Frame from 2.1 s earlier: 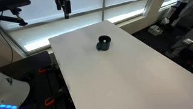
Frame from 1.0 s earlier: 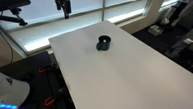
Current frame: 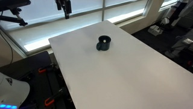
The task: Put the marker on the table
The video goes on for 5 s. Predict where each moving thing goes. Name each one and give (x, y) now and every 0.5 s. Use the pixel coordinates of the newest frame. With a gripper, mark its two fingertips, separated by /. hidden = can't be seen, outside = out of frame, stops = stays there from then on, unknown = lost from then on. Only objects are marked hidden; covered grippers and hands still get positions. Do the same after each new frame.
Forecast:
gripper: (67, 18)/(60, 10) (75, 10)/(67, 2) outside (113, 12)/(104, 6) (114, 20)/(105, 14) (113, 23)/(102, 18) (113, 24)/(103, 20) (112, 21)/(101, 17) (108, 22)/(98, 18) (110, 35)/(100, 30) (110, 42)/(102, 39)

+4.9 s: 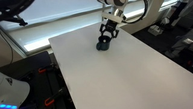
marker with white end: (104, 43) (103, 43) (103, 43) (103, 43) (103, 43) (103, 43) (102, 43) (102, 43) (101, 43) (99, 32) (108, 34)
gripper: (110, 42)/(102, 38) (109, 42)/(106, 40) (107, 39)/(107, 39) (108, 36)/(104, 34) (110, 36)/(101, 33) (107, 39)/(99, 36) (104, 41)/(99, 38) (103, 42)/(99, 40) (101, 42)/(99, 41) (98, 33)/(96, 31) (109, 21)/(107, 20)

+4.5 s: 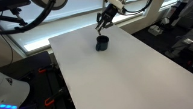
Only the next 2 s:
marker with white end: (99, 31) (109, 34) (119, 36) (123, 40) (118, 48)
gripper: (99, 32)/(96, 30) (111, 21)/(109, 19) (128, 26)/(126, 25) (120, 48)/(119, 46) (115, 52)/(113, 49)

